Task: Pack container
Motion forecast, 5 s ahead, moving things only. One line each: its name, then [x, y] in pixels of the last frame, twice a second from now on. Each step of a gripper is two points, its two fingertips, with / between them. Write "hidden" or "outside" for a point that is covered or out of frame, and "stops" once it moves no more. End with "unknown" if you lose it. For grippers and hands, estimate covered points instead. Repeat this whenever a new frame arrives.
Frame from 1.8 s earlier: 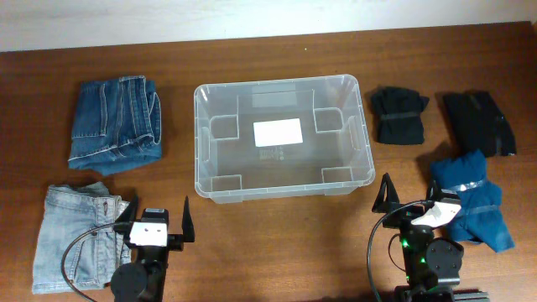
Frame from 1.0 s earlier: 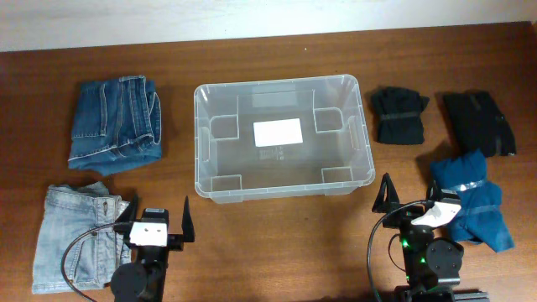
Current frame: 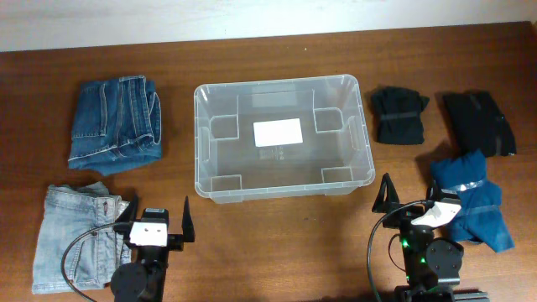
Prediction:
robot's right gripper: [387, 176]/[429, 184] [387, 176]/[429, 184] [371, 179]/[409, 181] [367, 174]/[408, 167] [429, 164]/[493, 171] [517, 169]/outside [503, 190]/[533, 237] [457, 185]/[484, 223] [428, 180]/[473, 198] [439, 197]/[486, 204] [440, 200]/[483, 199]

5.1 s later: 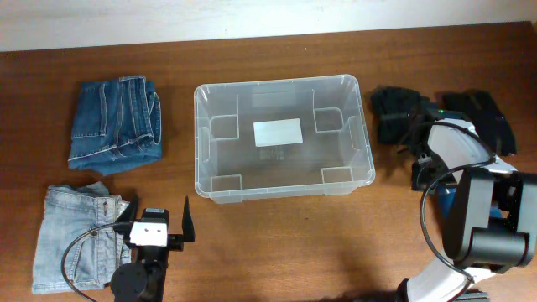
blue taped cloth bundle: [470, 200] [470, 200] [472, 200] [482, 198] [481, 196] [481, 197] [479, 188] [452, 137] [369, 90] [325, 113] [324, 133]
robot's right gripper: [443, 197]/[486, 196] [444, 203]/[487, 201] [450, 209]/[492, 208] [464, 206]/[507, 211] [464, 196]/[505, 204] [469, 199]/[500, 207] [470, 194]/[480, 197] [460, 108]/[470, 113] [338, 74]/[348, 73] [307, 105]/[316, 104] [312, 131]/[321, 130]

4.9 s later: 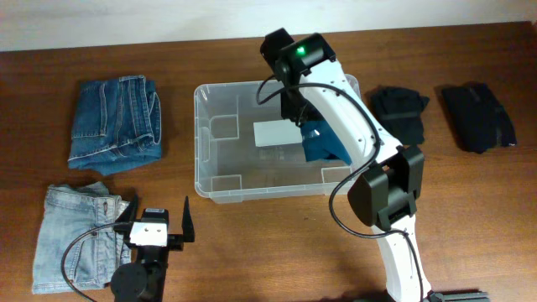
blue taped cloth bundle: [324, 130] [324, 143] [308, 146] [300, 148] [304, 147] [314, 141] [319, 136] stops
robot's right gripper: [310, 120]/[318, 119] [309, 138]/[327, 136] [306, 125]/[326, 124] [294, 125]/[301, 124] [280, 149]/[281, 148] [313, 135]/[313, 135] [305, 121]/[317, 120] [394, 60]/[442, 67] [516, 91]/outside outside [500, 113]/[511, 148]

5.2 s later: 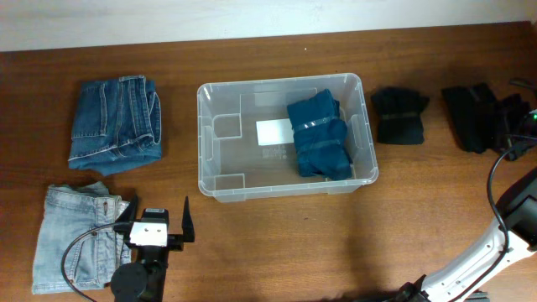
large black taped cloth bundle: [478, 117] [478, 119] [477, 118] [479, 118] [483, 118] [479, 96] [433, 69] [291, 132] [256, 146] stops
robot's right gripper: [495, 116]/[507, 151] [508, 128]/[521, 164] [496, 124]/[510, 158] [485, 121]/[500, 154] [495, 133]/[501, 150] [498, 124]/[500, 134] [444, 51]/[450, 61] [316, 77]/[328, 81] [292, 95]/[308, 98] [269, 132]/[278, 131] [267, 155]/[267, 155]

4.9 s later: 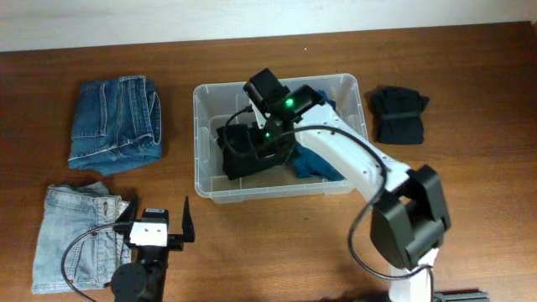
large black taped cloth bundle: [256, 146] [256, 146] [255, 146] [249, 139] [248, 135] stops
robot's right gripper: [266, 152]/[266, 152] [271, 165]/[272, 165] [268, 165]/[269, 165] [260, 154]/[261, 154] [257, 151]/[259, 151] [260, 150]/[271, 149] [328, 133]/[361, 132] [356, 129]/[382, 127] [353, 139]/[371, 137] [356, 136]/[366, 135] [356, 136]/[366, 135]

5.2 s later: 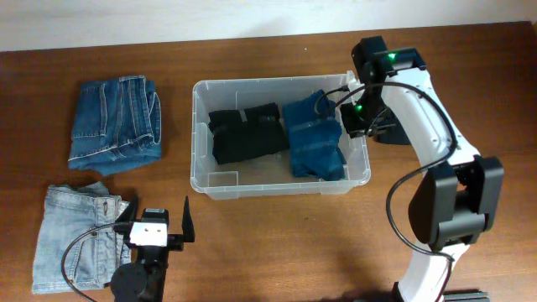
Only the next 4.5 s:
robot's right gripper: [355, 138]/[365, 137] [357, 142]/[363, 141] [359, 138]/[363, 137] [360, 137]/[363, 137] [360, 137]/[361, 137] [360, 137]/[360, 137] [358, 136]/[363, 136] [355, 114]/[382, 113] [410, 91]/[453, 106] [400, 101]/[423, 130]

